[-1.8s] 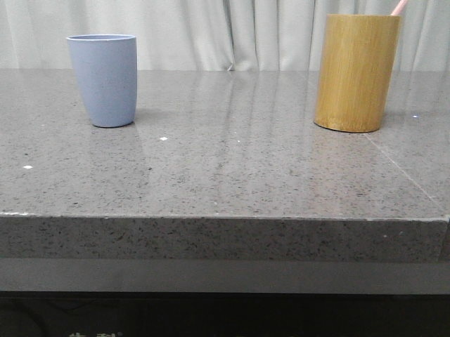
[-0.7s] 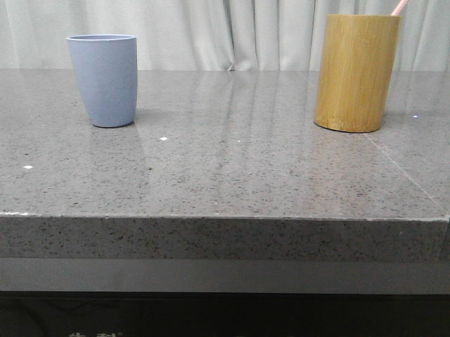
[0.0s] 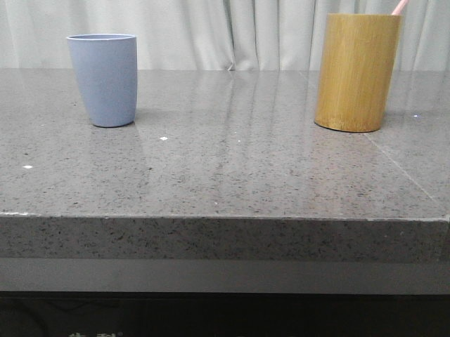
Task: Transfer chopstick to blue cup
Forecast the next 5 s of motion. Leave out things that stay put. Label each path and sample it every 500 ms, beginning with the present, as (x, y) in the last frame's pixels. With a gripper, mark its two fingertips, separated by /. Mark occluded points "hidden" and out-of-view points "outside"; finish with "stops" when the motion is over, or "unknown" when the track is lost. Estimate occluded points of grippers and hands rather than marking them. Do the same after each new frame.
blue cup: (105, 80) (105, 80) (105, 80) (105, 80) (108, 72) (143, 51) (209, 39) (222, 73) (223, 77) (224, 80) (224, 83)
black gripper: outside outside outside (48, 34)/(88, 36) (72, 49)/(89, 48) (79, 35)/(89, 34) outside (189, 47)/(200, 46) outside outside outside

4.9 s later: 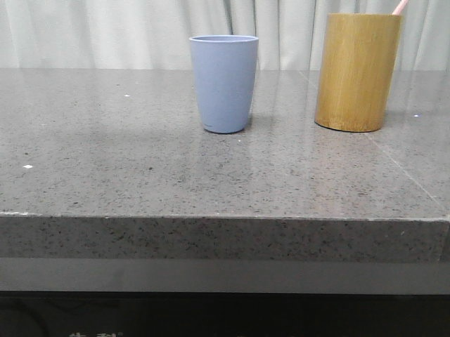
pink chopstick: (384, 32) (384, 32) (384, 32) (385, 19) (365, 1) hidden (257, 18) (249, 29) (245, 40) stops

